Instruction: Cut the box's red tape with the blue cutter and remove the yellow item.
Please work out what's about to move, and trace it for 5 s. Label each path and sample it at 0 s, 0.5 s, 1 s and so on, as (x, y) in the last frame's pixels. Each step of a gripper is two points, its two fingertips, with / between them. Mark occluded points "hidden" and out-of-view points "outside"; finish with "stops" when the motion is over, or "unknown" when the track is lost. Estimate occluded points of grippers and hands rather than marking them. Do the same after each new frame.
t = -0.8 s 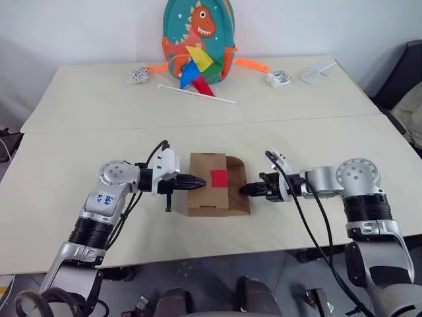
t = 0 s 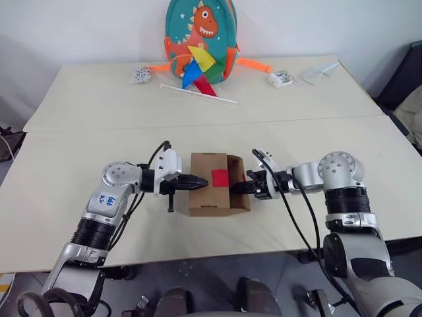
cardboard box with red tape: (219, 185) (231, 171) (240, 160) (242, 160) (237, 160) (237, 160) (235, 160) (233, 159) (230, 158) (225, 157) (230, 166)
yellow plush toy: hidden hidden hidden hidden hidden hidden hidden hidden (203, 170) (203, 175) (208, 181)
left gripper: (208, 182)/(208, 184) (213, 173)/(213, 175) (208, 176)/(208, 178) (212, 184)/(211, 186) (199, 188)/(198, 190) (218, 158)/(218, 160) (207, 161)/(207, 164) (197, 165)/(197, 167) (187, 172)/(187, 174) (187, 188)/(186, 191) (189, 185)/(189, 187)
right gripper: (229, 188)/(229, 190) (242, 172)/(244, 174) (248, 158)/(251, 160) (249, 156)/(252, 157) (253, 156)/(256, 157) (255, 156)/(258, 157) (256, 155)/(259, 157) (257, 155)/(259, 156) (255, 153)/(258, 155) (250, 150)/(253, 151) (255, 160)/(258, 159)

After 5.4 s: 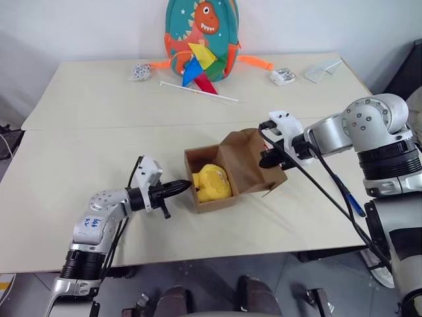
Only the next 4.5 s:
cardboard box with red tape: (233, 169) (236, 162) (237, 162) (242, 160) (249, 160) (253, 159) (254, 157) (254, 159) (255, 162) (256, 164)
yellow plush toy: (212, 184) (214, 182) (213, 182) (216, 181) (221, 180) (225, 180) (234, 174) (222, 167) (161, 180) (101, 192)
left gripper: (191, 182)/(191, 184) (193, 180)/(193, 182) (162, 174)/(163, 177) (113, 170)/(123, 189) (194, 149)/(202, 175) (220, 172)/(228, 186) (231, 167)/(237, 175) (217, 156)/(224, 164) (150, 169)/(163, 179) (83, 181)/(102, 193)
right gripper: (259, 164)/(261, 156) (243, 157)/(246, 157) (277, 119)/(287, 110) (281, 177)/(289, 142) (293, 193)/(297, 145) (286, 190)/(293, 143) (289, 185)/(298, 141) (287, 185)/(296, 145) (275, 200)/(282, 159) (264, 215)/(268, 174)

